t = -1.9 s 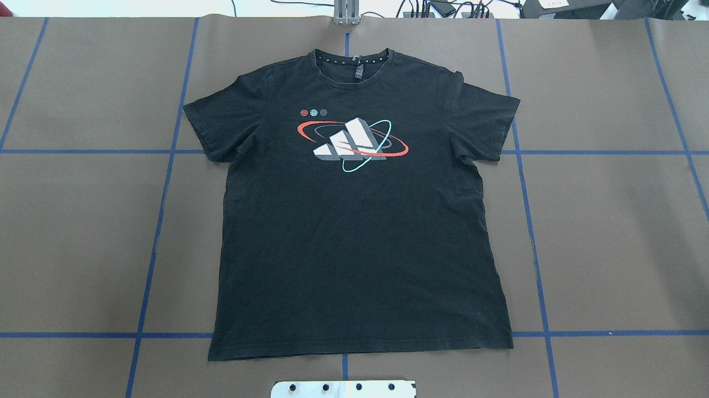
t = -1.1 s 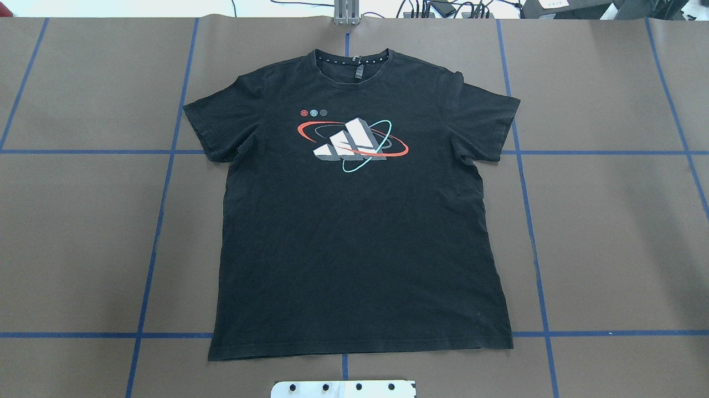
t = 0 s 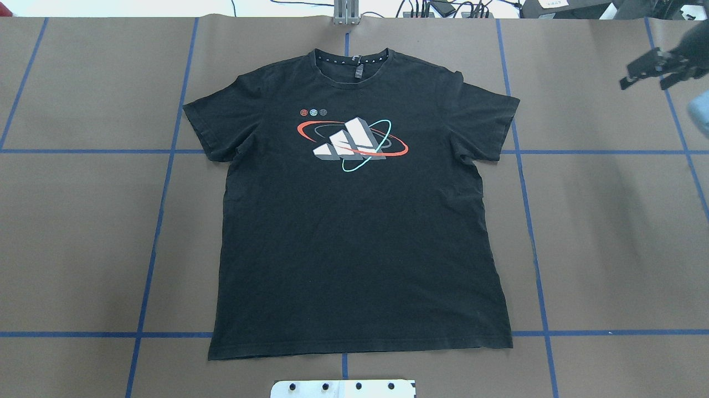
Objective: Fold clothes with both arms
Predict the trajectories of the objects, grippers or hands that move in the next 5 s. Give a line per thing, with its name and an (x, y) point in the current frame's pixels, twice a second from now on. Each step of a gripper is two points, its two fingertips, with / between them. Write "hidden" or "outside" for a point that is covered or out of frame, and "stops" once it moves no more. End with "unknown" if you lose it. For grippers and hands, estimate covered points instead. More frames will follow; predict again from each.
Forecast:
robot's right gripper: (610, 83)/(647, 84) (536, 59)/(570, 70) (520, 65)/(551, 80) (505, 71)/(535, 84) (505, 81)/(532, 93) (507, 92)/(530, 101) (508, 95)/(524, 102) (509, 95)/(509, 95) (451, 101)/(452, 102) (407, 103)/(407, 103) (397, 98)/(405, 104)

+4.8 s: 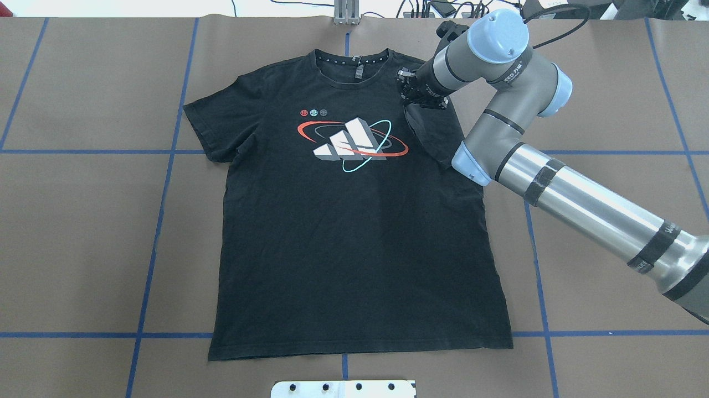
robot's left gripper: outside outside (44, 77)/(75, 90) (133, 69)/(160, 80) (176, 94)/(195, 101) (183, 105)/(195, 109) (182, 103)/(193, 107) (189, 106)/(190, 107) (182, 95)/(182, 95) (217, 89)/(217, 89) (278, 82)/(278, 82)
robot's right gripper: (403, 103)/(404, 103) (385, 89)/(407, 103) (407, 98)/(439, 118) (450, 119)/(481, 140) (470, 133)/(501, 153) stops

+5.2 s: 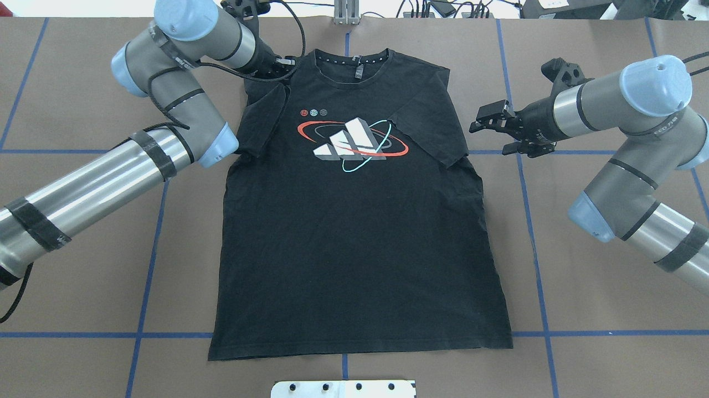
robot's left gripper: (292, 83)/(292, 83) (296, 88)/(310, 87) (274, 99)/(309, 95) (237, 126)/(271, 120) (231, 134)/(266, 128) (233, 139)/(267, 133) (233, 139)/(268, 132) (229, 142)/(263, 136) (224, 147)/(258, 141) stops
robot's right gripper: (472, 130)/(502, 150) (470, 129)/(500, 149) (468, 127)/(497, 154) (476, 196)/(512, 224) (491, 261)/(524, 291) (497, 324)/(529, 350) (498, 338)/(530, 363) (494, 340)/(525, 364) (493, 338)/(522, 360) (495, 335)/(523, 356) (500, 338)/(518, 352)

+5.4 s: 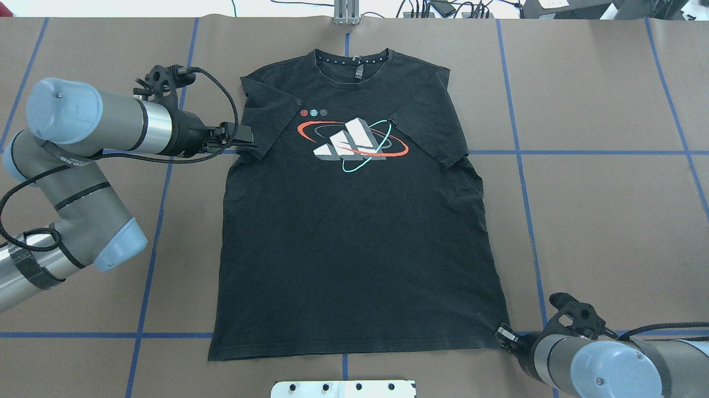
robot's left gripper: (224, 149)/(257, 142) (224, 153)/(258, 146) (194, 219)/(227, 206) (171, 303)/(207, 287) (179, 330)/(215, 312) (182, 349)/(221, 333) (204, 353)/(236, 340) (206, 352)/(233, 341) (207, 351)/(230, 342) (210, 351)/(228, 343) (216, 349)/(223, 346)
robot's right gripper: (506, 344)/(510, 347) (505, 345)/(506, 346) (501, 342)/(502, 343) (509, 324)/(510, 325) (516, 309)/(517, 310) (519, 308)/(520, 310) (519, 310)/(520, 311) (518, 310)/(519, 311) stops

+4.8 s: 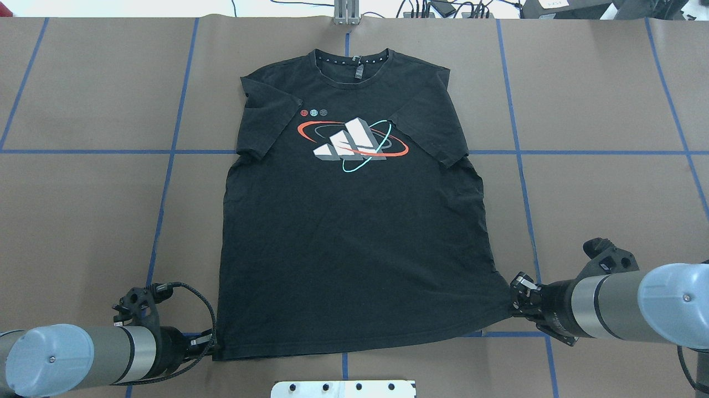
black printed T-shirt: (354, 210) (354, 212) (353, 214) (351, 218) (347, 229) (345, 225) (345, 196) (346, 164) (345, 154) (344, 149) (342, 143)
robot's left gripper: (212, 350)/(227, 344) (219, 348)/(219, 348) (215, 350)/(216, 350) (192, 358)/(192, 358) (190, 351)/(191, 350) (191, 291)/(192, 291) (202, 209)/(203, 208) (201, 156)/(201, 156) (205, 102)/(206, 101) (200, 88)/(200, 88) (204, 78)/(204, 78)
robot's right gripper: (513, 309)/(514, 310) (512, 309)/(514, 310) (511, 310)/(512, 311) (508, 345)/(509, 346) (509, 370)/(510, 371) (512, 313)/(513, 314) (500, 212)/(502, 213) (498, 153)/(499, 154) (488, 120)/(489, 120) (489, 110)/(490, 110) (490, 107)/(491, 107)

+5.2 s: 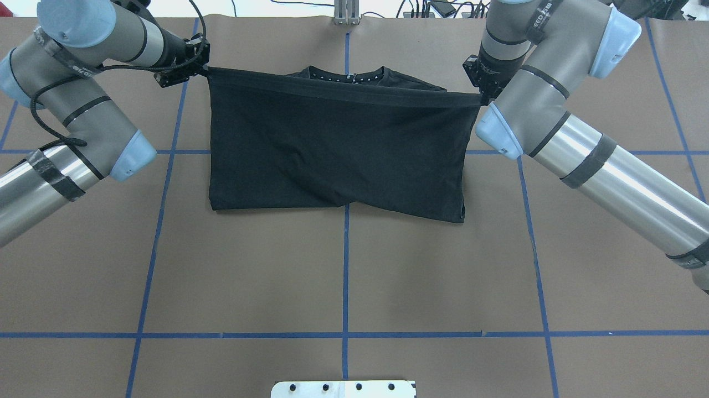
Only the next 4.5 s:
robot's right gripper: (486, 103)/(487, 103) (478, 99)/(479, 99) (476, 101)/(477, 101) (467, 95)/(468, 95) (458, 90)/(466, 95) (447, 97)/(476, 121) (460, 151)/(489, 179) (454, 176)/(481, 203) (450, 188)/(474, 212) (455, 200)/(459, 203)

